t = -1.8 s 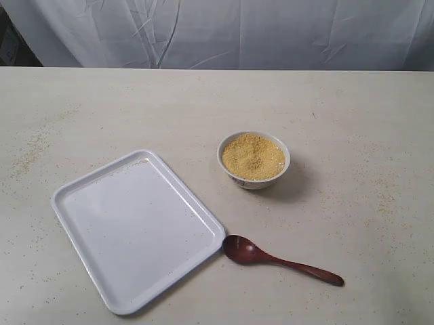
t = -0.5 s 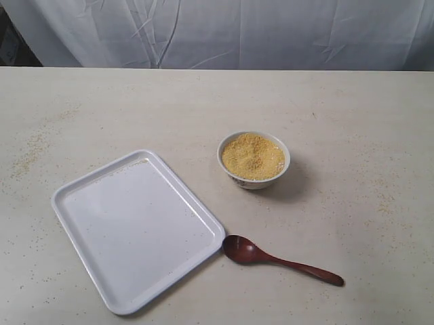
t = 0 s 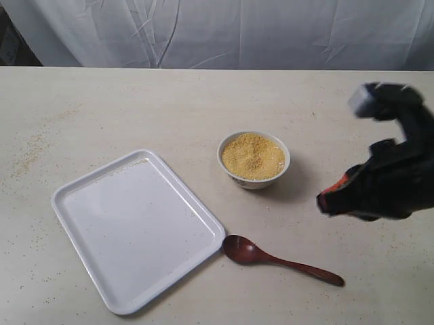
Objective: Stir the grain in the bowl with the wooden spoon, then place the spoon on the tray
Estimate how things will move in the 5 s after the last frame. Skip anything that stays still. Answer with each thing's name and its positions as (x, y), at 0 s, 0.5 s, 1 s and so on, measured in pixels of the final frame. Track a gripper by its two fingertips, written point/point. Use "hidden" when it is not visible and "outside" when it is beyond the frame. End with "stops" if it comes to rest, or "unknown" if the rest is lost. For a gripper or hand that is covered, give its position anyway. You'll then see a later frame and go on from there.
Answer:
dark red wooden spoon: (280, 261) (280, 261) (293, 269) (281, 155) (298, 146) (303, 140) (298, 143) (300, 148) (299, 150) (298, 149) (300, 141)
robot's right gripper: (318, 202)/(318, 202) (274, 297)/(305, 241) (305, 288)/(309, 279) (295, 175)/(300, 166) (331, 135)/(334, 125) (319, 156)/(320, 147) (306, 149)/(307, 141) (317, 160)/(317, 151) (304, 167)/(304, 158) (315, 144)/(315, 135) (317, 129)/(316, 120)

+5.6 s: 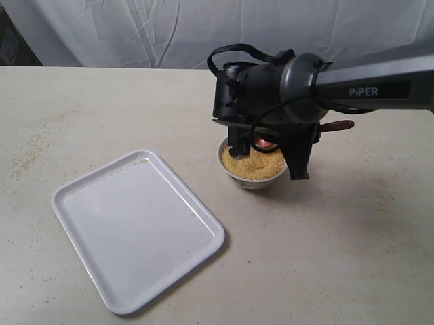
dark red wooden spoon: (301, 133) (289, 145) (286, 135) (285, 118) (284, 126) (282, 140) (282, 148) (286, 139) (287, 127) (256, 138) (180, 194)
robot's right gripper: (316, 138)/(315, 129) (304, 151)/(302, 143) (300, 139)/(298, 130) (301, 125)/(300, 115) (308, 137)/(307, 128) (312, 143)/(311, 133) (315, 154)/(314, 145) (318, 145)/(316, 136) (321, 135)/(321, 125) (285, 151)/(287, 141) (161, 227)/(165, 219)

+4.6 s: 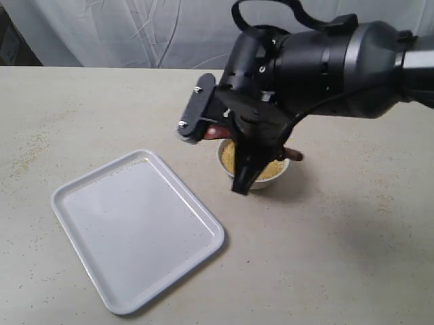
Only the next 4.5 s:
dark red wooden spoon: (248, 141) (163, 207) (140, 223) stops
robot's right gripper: (252, 155)/(255, 145) (159, 229)/(164, 221) (143, 254)/(165, 205) (133, 173)/(160, 124) (297, 163)/(302, 156) (331, 264)/(334, 256) outside outside stops

